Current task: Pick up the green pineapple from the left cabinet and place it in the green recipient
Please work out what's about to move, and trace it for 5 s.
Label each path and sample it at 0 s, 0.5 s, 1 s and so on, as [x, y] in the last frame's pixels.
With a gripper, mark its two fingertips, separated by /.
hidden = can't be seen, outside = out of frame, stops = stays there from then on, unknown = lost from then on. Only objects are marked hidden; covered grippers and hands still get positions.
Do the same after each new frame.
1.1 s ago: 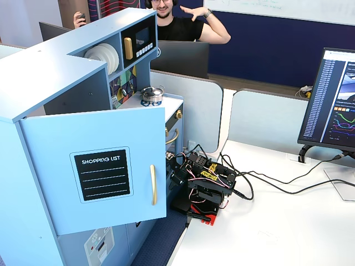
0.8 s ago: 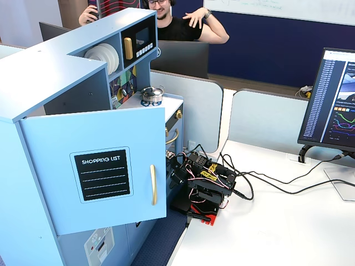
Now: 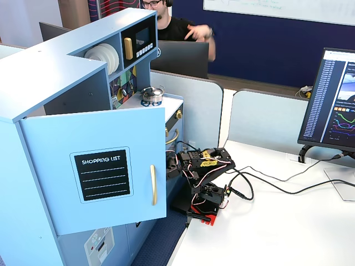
black robot gripper: [147, 178]/[146, 176] [131, 165]/[133, 161] [117, 168]/[121, 157] [109, 170]/[114, 159] [110, 166]/[113, 159] [131, 151]/[134, 144] [141, 132]/[145, 125] [136, 129]/[141, 121] [130, 127]/[137, 118] [151, 154]/[154, 147] [156, 185]/[155, 182]

